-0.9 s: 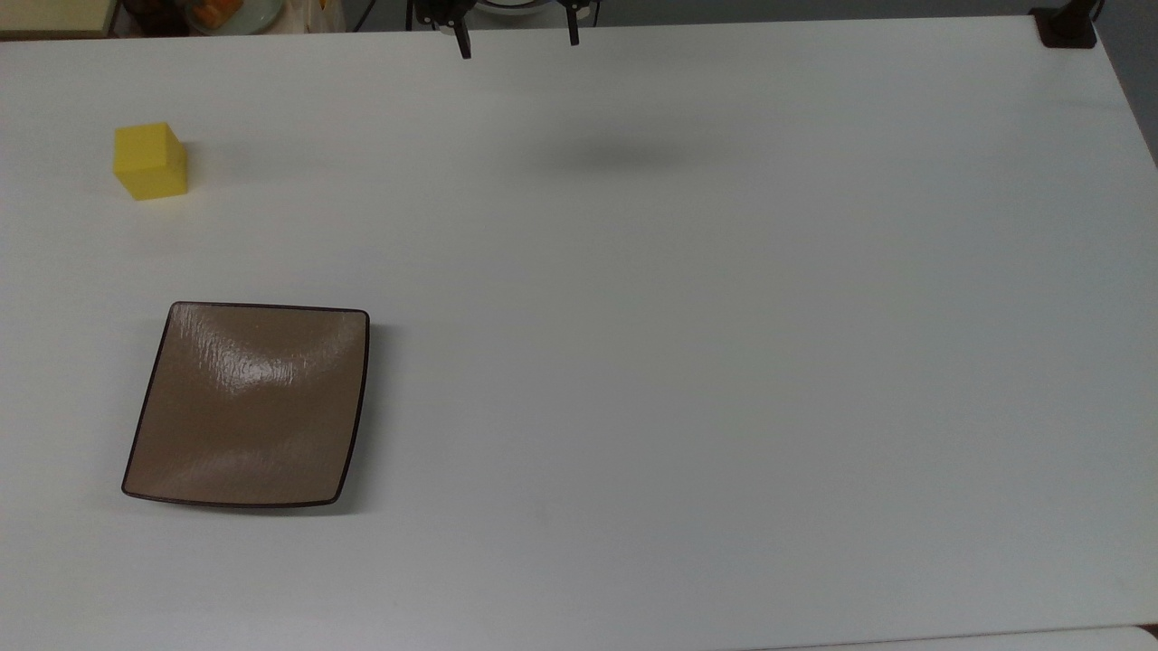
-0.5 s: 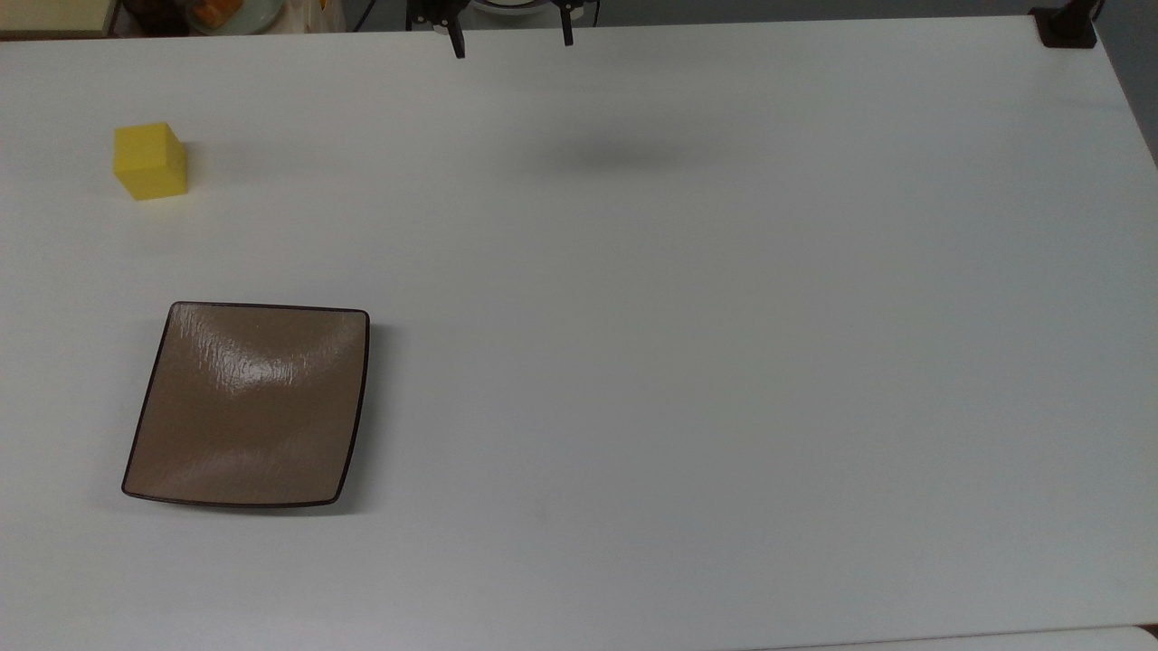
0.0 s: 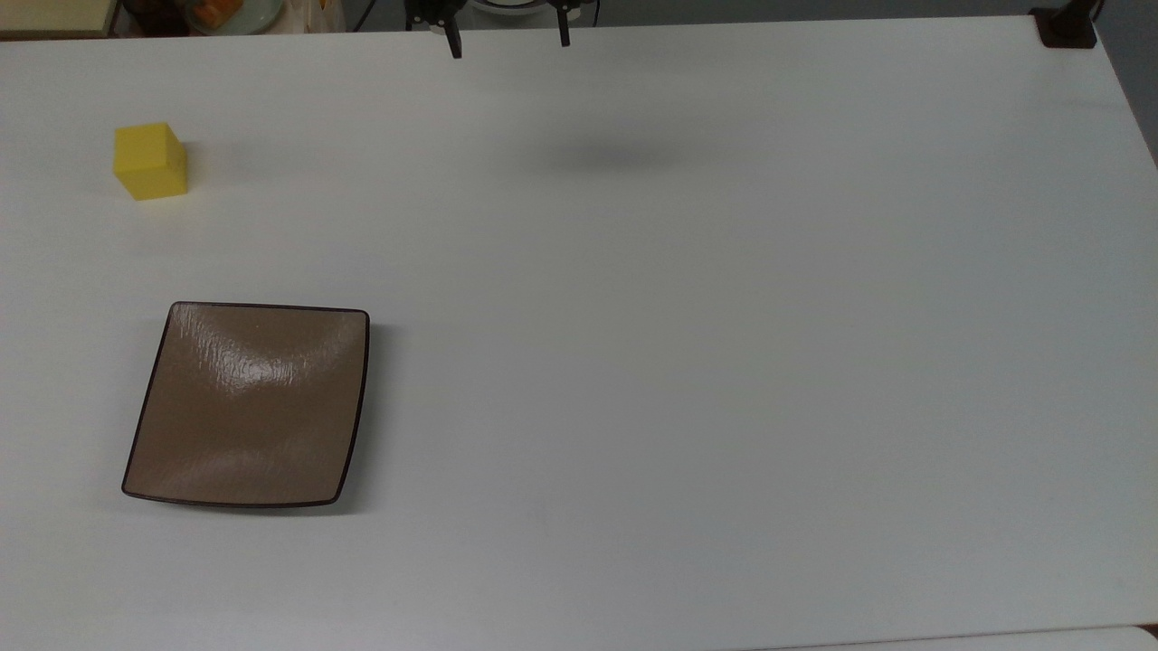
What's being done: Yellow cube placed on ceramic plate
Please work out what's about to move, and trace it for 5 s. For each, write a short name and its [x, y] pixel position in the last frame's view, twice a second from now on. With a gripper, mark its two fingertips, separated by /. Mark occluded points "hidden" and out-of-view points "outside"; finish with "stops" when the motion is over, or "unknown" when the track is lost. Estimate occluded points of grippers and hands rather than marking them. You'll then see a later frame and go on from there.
gripper: [462, 51]/[560, 39] [400, 28]/[500, 23] [335, 25]/[435, 27] [191, 4]/[292, 3] [90, 48]/[186, 48] [74, 91]/[162, 89] [90, 123]/[173, 120] [98, 136]/[179, 135] [106, 153]/[184, 153] [115, 167]/[191, 164] [130, 170]/[180, 168]

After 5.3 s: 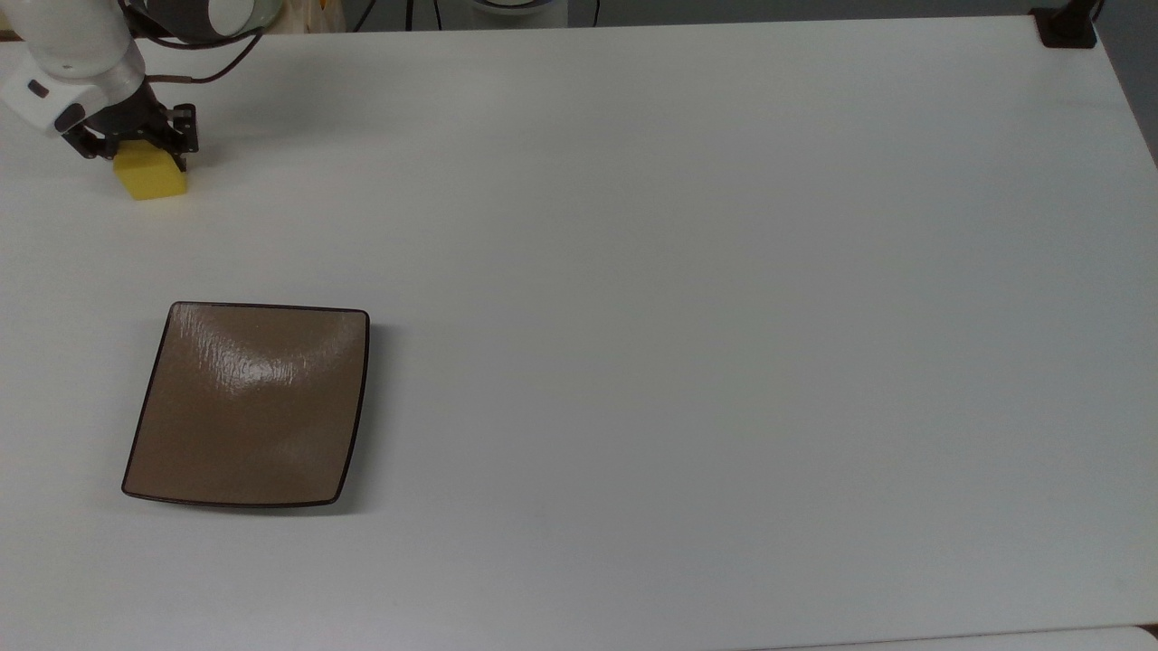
yellow cube: [150, 161] [125, 120] [146, 69] [192, 112] [197, 234] [220, 345] [239, 402] [236, 405] [243, 409] stops
gripper: [130, 170]/[179, 168] [107, 127]/[160, 124] [133, 77]/[191, 69] [182, 125]/[243, 117] [177, 244]/[238, 242] [204, 358]/[263, 358] [224, 410]/[280, 410] [219, 410]/[273, 412] [206, 409]/[282, 411] [183, 384]/[275, 387] [221, 155]/[323, 151]

